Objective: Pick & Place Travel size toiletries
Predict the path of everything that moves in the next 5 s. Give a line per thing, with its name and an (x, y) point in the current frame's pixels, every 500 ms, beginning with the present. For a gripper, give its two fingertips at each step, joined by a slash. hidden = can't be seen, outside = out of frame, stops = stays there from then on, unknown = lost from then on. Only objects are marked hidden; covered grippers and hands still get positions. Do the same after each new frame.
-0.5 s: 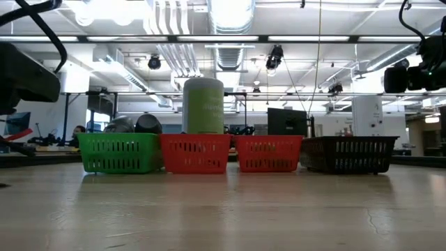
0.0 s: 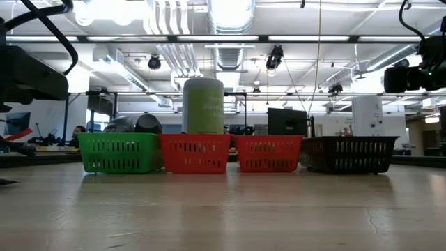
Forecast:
small dark toiletry tube: hidden hidden hidden (205, 120) (208, 142) (210, 165) stops
robot's left gripper: outside (77, 97)/(100, 90) (186, 90)/(199, 83) (192, 121)/(207, 116) (190, 118)/(210, 110) (159, 39)/(176, 31) (177, 11)/outside (154, 32)/(161, 14) (132, 37)/(134, 20) (122, 15)/outside (104, 22)/(92, 9)

